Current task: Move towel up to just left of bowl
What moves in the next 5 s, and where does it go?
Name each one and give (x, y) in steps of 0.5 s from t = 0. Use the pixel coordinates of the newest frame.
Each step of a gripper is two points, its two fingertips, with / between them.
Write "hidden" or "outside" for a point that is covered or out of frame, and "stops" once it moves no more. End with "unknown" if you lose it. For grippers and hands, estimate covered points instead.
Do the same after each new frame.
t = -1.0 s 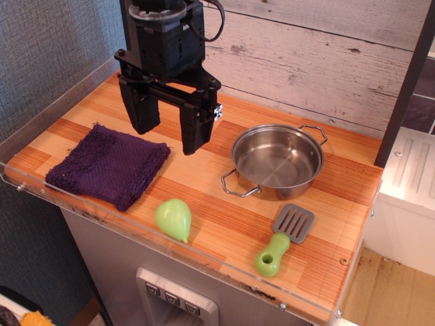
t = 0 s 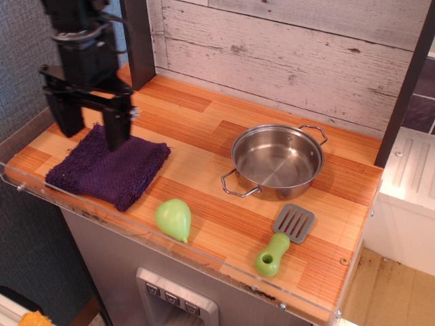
purple towel: (109, 166) (109, 166) (109, 166) (109, 165) (113, 160) (137, 135) (179, 122) (189, 110) (194, 107) (198, 108) (202, 109)
black robot gripper: (73, 134)/(117, 147) (73, 148)/(114, 164) (75, 161)/(111, 178) (78, 162)/(111, 180) (81, 158)/(113, 175) (108, 133)/(140, 148) (152, 115)/(181, 132) (161, 106)/(193, 122) (166, 104)/(198, 118) (158, 78)/(195, 91) (150, 52)/(192, 63)

